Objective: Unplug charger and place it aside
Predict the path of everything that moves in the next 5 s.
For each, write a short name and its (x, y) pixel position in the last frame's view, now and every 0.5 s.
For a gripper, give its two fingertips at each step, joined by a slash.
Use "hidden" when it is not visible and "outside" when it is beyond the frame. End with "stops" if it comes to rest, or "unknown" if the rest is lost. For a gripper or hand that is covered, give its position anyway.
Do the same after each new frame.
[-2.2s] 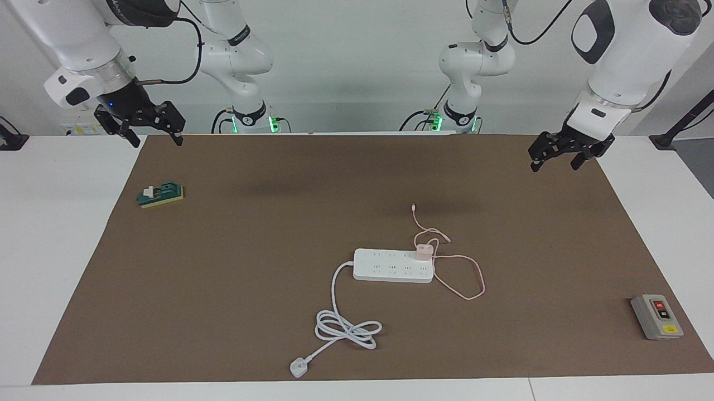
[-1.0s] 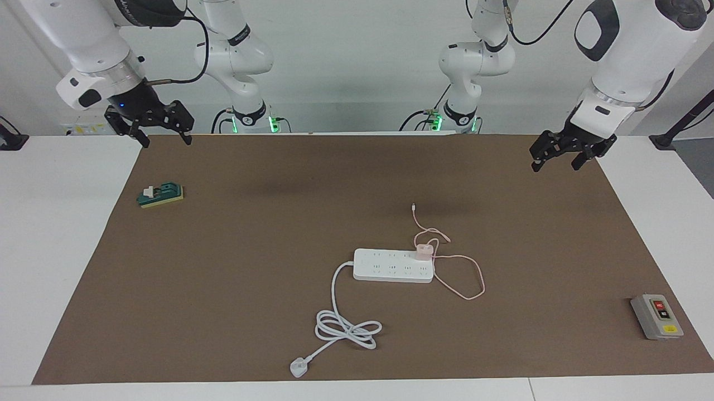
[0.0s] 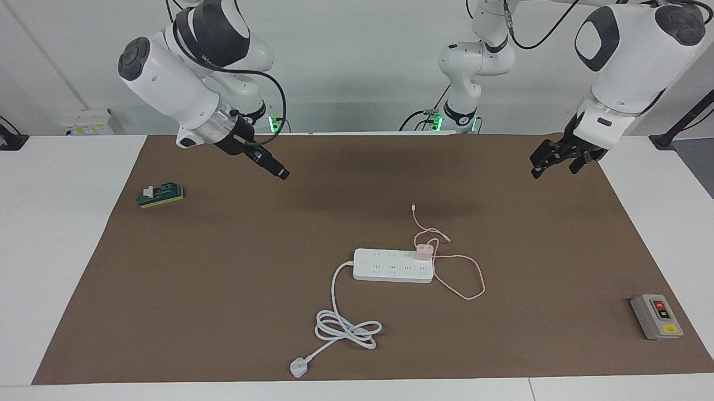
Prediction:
robot's left gripper: (538, 175)/(573, 170) (536, 182)/(567, 172) (531, 190)/(558, 176) (524, 198)/(543, 178) (518, 215)/(523, 187) (514, 231)/(513, 200) (515, 236)/(510, 205) (512, 248)/(507, 216) (512, 249)/(507, 217) (488, 254)/(483, 222) (468, 258)/(462, 226)
robot's right gripper: (267, 159)/(286, 174) (308, 186)/(317, 208) (329, 209)/(331, 235) (348, 224)/(340, 253) (362, 214)/(363, 242) (362, 221)/(368, 244) (361, 226)/(370, 252) (362, 244)/(370, 270) (366, 250)/(369, 278) (367, 250)/(370, 279) (372, 247)/(374, 276)

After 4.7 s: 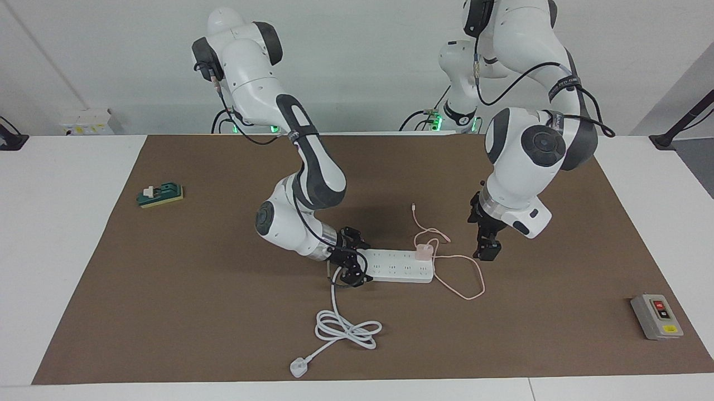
robot's left gripper: (479, 256)/(473, 223) (460, 257)/(454, 226) (441, 259)/(436, 227) (435, 266)/(429, 235) (428, 264)/(424, 234) (422, 260)/(419, 232) (426, 259)/(422, 231) (427, 262)/(423, 234) (426, 263)/(422, 236) (423, 263)/(421, 242) (422, 259)/(421, 250)

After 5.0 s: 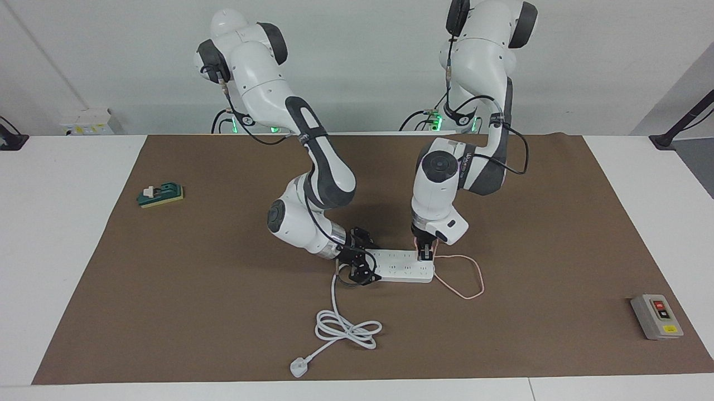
pink charger with cable: (424, 252) (424, 251) (434, 239) (439, 237) (465, 221) (489, 207) (509, 195) (525, 194) (525, 199) (520, 201) (514, 203)
robot's left gripper: (422, 259)/(421, 250) (422, 259)/(421, 250) (431, 245)/(431, 235) (436, 242)/(438, 232) (469, 222)/(476, 215) (474, 212)/(482, 206) (497, 194)/(505, 191) (520, 190)/(528, 189) (515, 203)/(523, 202) (512, 200)/(519, 200) (508, 202)/(515, 203)
robot's right gripper: (378, 251)/(379, 277) (378, 251)/(379, 277) (378, 251)/(379, 277) (377, 250)/(379, 278) (378, 249)/(380, 277) (375, 242)/(380, 269) (332, 252)/(344, 275) (275, 231)/(290, 252) (282, 220)/(299, 240) (260, 204)/(277, 224) (201, 193)/(227, 206)

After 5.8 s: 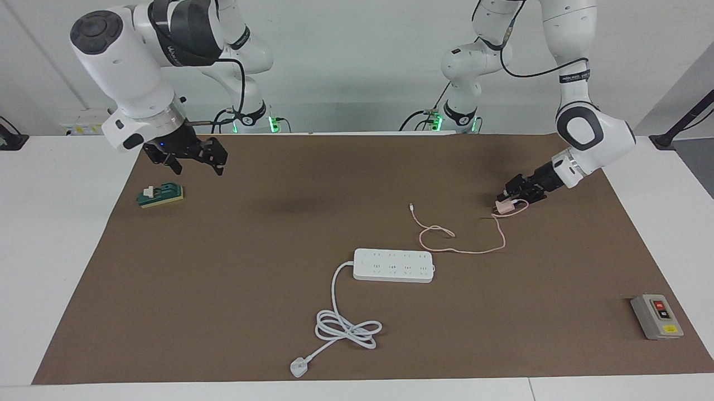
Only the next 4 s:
robot's left gripper: (500, 200)/(509, 206) (513, 193)/(527, 202) (548, 180)/(568, 177) (589, 164)/(615, 153) (583, 163)/(613, 151) (574, 161)/(606, 151) (545, 164)/(580, 158) (540, 164)/(576, 162) (540, 162)/(577, 160)
robot's right gripper: (182, 171)/(220, 172) (168, 149)/(206, 151) (166, 158)/(204, 159) (154, 164)/(193, 164) (147, 158)/(187, 159) (142, 154)/(183, 155) (134, 153)/(175, 154) stops

